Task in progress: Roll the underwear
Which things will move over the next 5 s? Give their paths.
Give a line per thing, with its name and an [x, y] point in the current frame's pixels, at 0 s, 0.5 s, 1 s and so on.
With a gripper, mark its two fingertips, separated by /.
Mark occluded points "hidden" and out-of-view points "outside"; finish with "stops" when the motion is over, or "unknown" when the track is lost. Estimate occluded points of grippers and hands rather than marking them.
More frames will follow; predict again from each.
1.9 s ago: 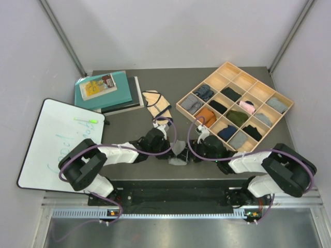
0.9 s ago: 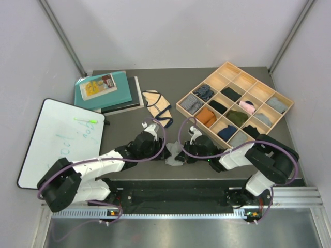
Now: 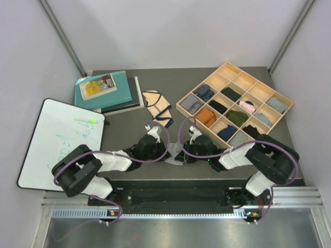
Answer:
grey underwear: [175, 154] [174, 157] [174, 158] [174, 159] [174, 160] [173, 160] [171, 161] [172, 161] [172, 161] [172, 160] [173, 158]
robot's left gripper: [170, 155]/[171, 155] [169, 158]/[169, 158] [168, 161]/[168, 161] [167, 163]/[167, 163] [167, 164]/[167, 164] [164, 162]/[167, 162] [156, 152]/[160, 152] [163, 154]/[167, 155] [164, 155]/[169, 156] [166, 158]/[170, 159] [168, 157]/[168, 157]
robot's right gripper: [176, 158]/[177, 158] [180, 167]/[192, 161] [173, 174]/[182, 162] [170, 172]/[177, 162] [168, 170]/[171, 166] [169, 168]/[169, 168] [169, 167]/[169, 167] [171, 165]/[171, 165] [171, 164]/[171, 164] [172, 163]/[172, 163] [172, 161]/[174, 161]

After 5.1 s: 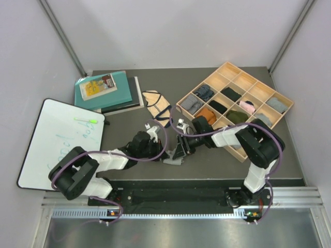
grey underwear: [173, 158] [174, 158] [174, 158] [174, 158] [175, 158] [183, 157] [208, 122] [234, 100] [253, 89] [257, 88] [257, 90]
robot's left gripper: [168, 156]/[168, 156] [169, 156]/[169, 156] [169, 156]/[169, 156] [170, 155]/[170, 155] [170, 155]/[170, 155] [155, 144]/[166, 143] [135, 127]/[152, 125] [123, 116]/[140, 115] [120, 119]/[137, 117] stops
robot's right gripper: [173, 158]/[177, 158] [178, 151]/[185, 148] [172, 152]/[178, 147] [170, 157]/[174, 152] [172, 158]/[174, 157] [180, 157]/[180, 157] [206, 120]/[206, 120] [241, 89]/[242, 89] [255, 89]/[255, 89] [258, 89]/[258, 89] [257, 92]/[258, 92]

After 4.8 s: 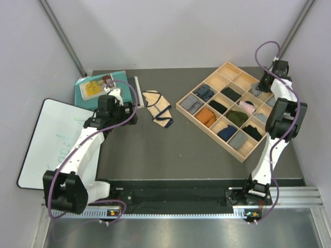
beige underwear with navy trim: [158, 108] [158, 108] [158, 108] [158, 108] [158, 108] [158, 108] [158, 108] [157, 108] [160, 132] [159, 154] [159, 156]
robot's left gripper: [120, 119]/[136, 118] [120, 119]/[137, 118] [120, 119]/[137, 118] [121, 119]/[137, 118] [120, 119]/[136, 117] [114, 120]/[131, 116] [112, 118]/[130, 114] [112, 118]/[130, 114] stops
robot's right gripper: [258, 90]/[258, 90] [258, 93]/[258, 93] [251, 93]/[261, 98] [249, 89]/[262, 96] [217, 82]/[231, 85] [159, 122]/[167, 118] [161, 125]/[169, 121] [165, 125]/[165, 125] [163, 149]/[163, 149] [159, 163]/[168, 157] [168, 151]/[176, 148]

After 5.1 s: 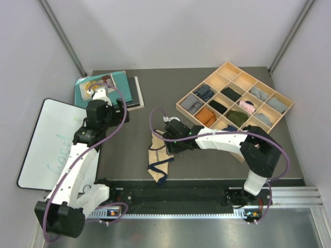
beige underwear with navy trim: [159, 156] [159, 156] [164, 154] [171, 153] [176, 154] [176, 154] [177, 154] [174, 150] stops
robot's left gripper: [110, 117]/[127, 112] [110, 117]/[127, 113] [113, 118]/[130, 114] [143, 146]/[158, 144] [144, 158]/[157, 155] [150, 158]/[159, 156] [158, 162]/[160, 162] [155, 152]/[155, 152] [142, 146]/[153, 146] [142, 150]/[153, 148] [142, 156]/[151, 154]
robot's right gripper: [168, 152]/[175, 150] [169, 157]/[173, 156] [176, 150]/[176, 150] [200, 149]/[200, 149] [204, 151]/[204, 151] [204, 152]/[204, 152] [204, 152]/[204, 152] [202, 154]/[202, 154] [203, 157]/[203, 157] [203, 156]/[203, 156] [199, 154]/[207, 153]

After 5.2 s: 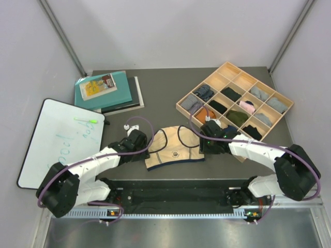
beige underwear with navy trim: [175, 148] [174, 148] [174, 147] [173, 147] [166, 149] [163, 150] [161, 151] stops
robot's left gripper: [141, 157]/[149, 155] [142, 156]/[147, 155] [136, 148]/[153, 144] [123, 132]/[141, 129] [120, 135]/[138, 132] [120, 135]/[137, 132] [120, 135]/[137, 132] [120, 135]/[137, 132] [120, 137]/[137, 133] [133, 156]/[147, 152] [139, 161]/[148, 158]
robot's right gripper: [201, 151]/[209, 151] [201, 151]/[206, 151] [204, 151]/[204, 151] [198, 140]/[198, 140] [166, 148]/[166, 148] [151, 153]/[151, 153] [147, 157]/[147, 157] [140, 161]/[145, 159] [151, 163]/[160, 159] [173, 147]/[181, 146] [170, 147]/[177, 147]

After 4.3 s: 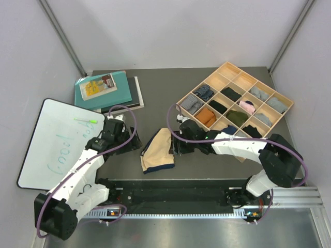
beige underwear with navy trim: [159, 151] [159, 151] [159, 151] [159, 151] [159, 151] [158, 149] [158, 148] [158, 147] [160, 145] [169, 144] [176, 144]
robot's left gripper: [129, 149]/[142, 145] [138, 159]/[148, 156] [140, 163]/[148, 160] [145, 163]/[145, 163] [145, 163]/[145, 163] [144, 163]/[144, 163] [144, 160]/[144, 160] [144, 159]/[144, 159] [144, 158]/[144, 158] [160, 152]/[160, 152] [161, 152]/[161, 152]
robot's right gripper: [170, 152]/[178, 151] [171, 147]/[178, 146] [169, 148]/[176, 147] [165, 140]/[172, 140] [165, 133]/[169, 133] [159, 127]/[166, 125] [169, 140]/[179, 139] [170, 154]/[178, 154] [170, 156]/[170, 156] [186, 154]/[186, 154] [193, 154]/[202, 153]

